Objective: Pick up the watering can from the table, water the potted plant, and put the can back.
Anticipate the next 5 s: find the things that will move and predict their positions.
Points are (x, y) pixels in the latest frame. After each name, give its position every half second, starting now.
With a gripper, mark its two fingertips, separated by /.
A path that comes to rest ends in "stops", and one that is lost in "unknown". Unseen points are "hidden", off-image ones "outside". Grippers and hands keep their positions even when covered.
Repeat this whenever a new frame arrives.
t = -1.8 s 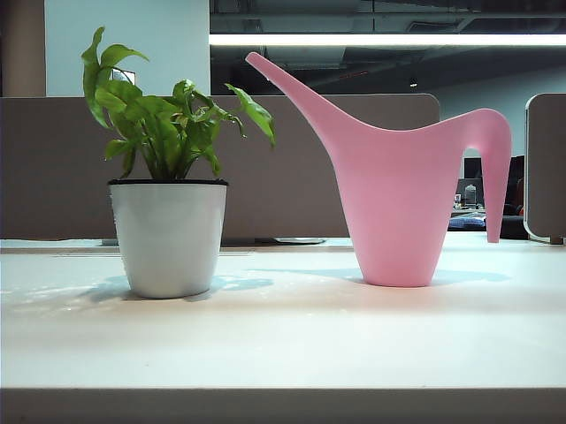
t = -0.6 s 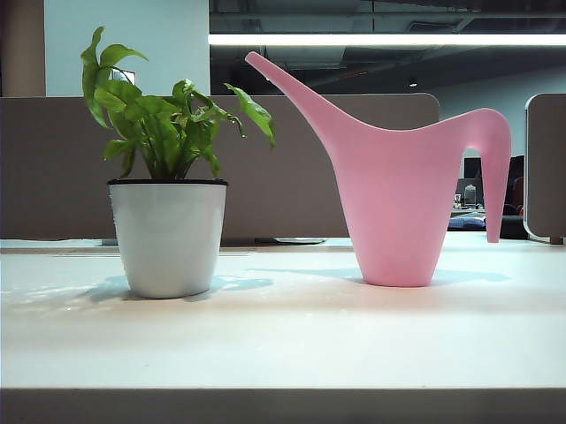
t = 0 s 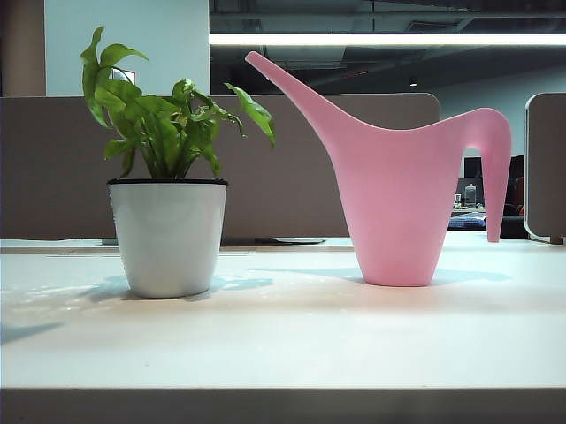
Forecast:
pink watering can: (394, 175) (394, 175) (394, 175) (394, 175) (397, 174) (400, 173) (394, 160) (387, 144) (391, 126) (390, 108) (390, 106)
robot's right gripper: outside (536, 114)/outside (510, 154)/(564, 159) (481, 188)/(528, 194) (472, 177)/(516, 182) (481, 186)/(500, 188) (477, 176)/(496, 178) (463, 140)/(480, 138) (472, 84)/(489, 78) (447, 54)/(463, 44) (435, 49)/(448, 37)

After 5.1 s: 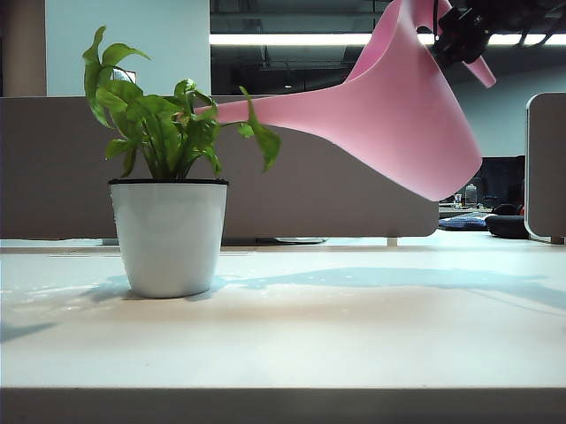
pink watering can: (390, 106) (396, 85) (400, 75) (395, 71) (395, 64) (397, 55) (396, 50) (398, 46) (401, 44) (406, 55) (406, 64)
robot's right gripper: (435, 46)/(449, 34) (444, 14)/(458, 0) (445, 1)/outside outside outside outside outside outside outside outside outside

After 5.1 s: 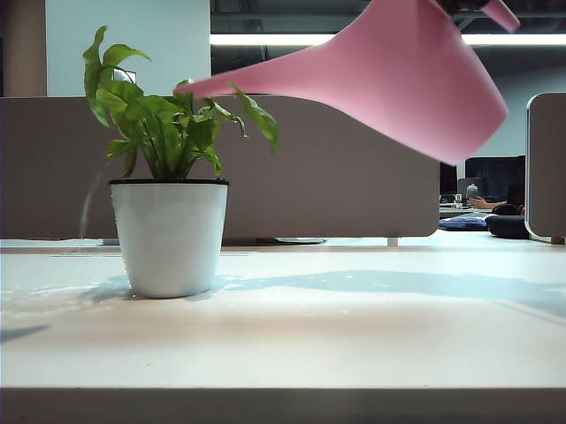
pink watering can: (406, 66) (412, 62) (399, 107) (392, 148) (389, 173) stops
robot's left gripper: outside outside outside outside outside outside outside outside (57, 62)/(57, 62) (47, 127)/(47, 127) (21, 127)/(21, 127)
robot's right gripper: outside (496, 35)/(515, 32) (485, 103)/(504, 104) (475, 146)/(493, 147) (470, 179)/(491, 180) (466, 168)/(508, 171) (547, 49)/(561, 51) outside outside outside outside

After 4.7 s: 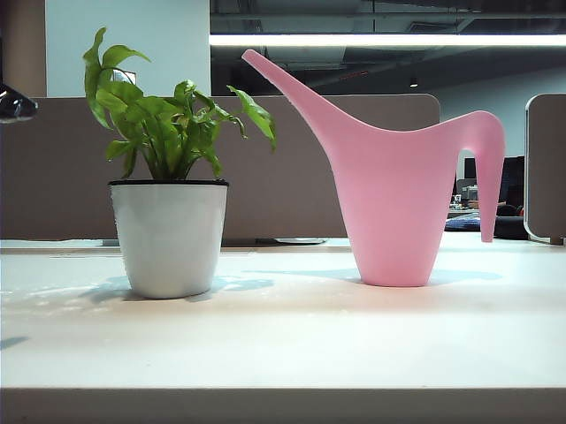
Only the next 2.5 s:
robot's left gripper: (38, 127)/(38, 127) outside outside outside outside outside

